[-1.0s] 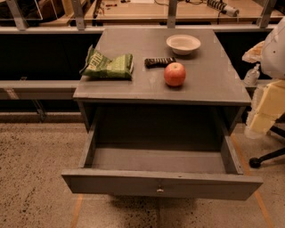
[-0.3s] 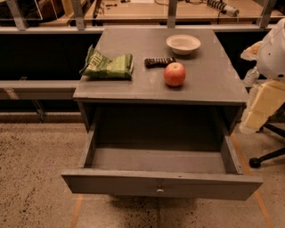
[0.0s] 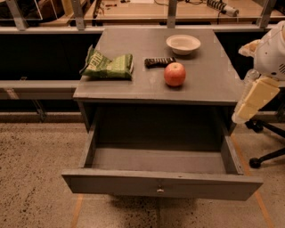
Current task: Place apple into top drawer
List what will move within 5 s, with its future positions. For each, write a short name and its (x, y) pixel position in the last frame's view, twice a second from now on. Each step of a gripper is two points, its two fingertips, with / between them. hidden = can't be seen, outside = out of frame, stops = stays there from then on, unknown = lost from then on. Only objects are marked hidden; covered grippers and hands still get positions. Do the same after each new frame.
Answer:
red apple: (175, 74) (175, 74) (175, 74) (175, 74) (175, 74) (175, 74) (175, 73) (176, 72) (178, 69) (180, 71) (177, 79)
robot gripper: (236, 120)/(240, 51) (229, 113)/(234, 51) (224, 108)/(233, 49) (206, 95)/(222, 46) (190, 88)/(210, 49) (176, 85)/(197, 55) (168, 84)/(185, 62) (167, 83)/(179, 67) (170, 81)/(183, 65) (172, 85)/(185, 66) (169, 93)/(182, 73)

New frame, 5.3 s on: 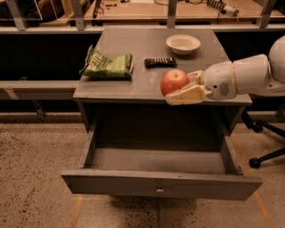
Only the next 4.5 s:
red apple: (175, 84) (177, 110) (177, 124) (173, 130) (163, 135) (154, 141) (153, 145) (151, 150) (159, 147) (152, 151)
robot gripper: (167, 99)/(180, 78) (170, 126)/(182, 104) (169, 139)/(180, 116) (167, 144)/(175, 122) (157, 149)/(165, 128) (149, 154)/(156, 132) (146, 159)/(155, 132) (143, 164)/(154, 132) (144, 159)/(160, 128) (155, 137)/(162, 122)

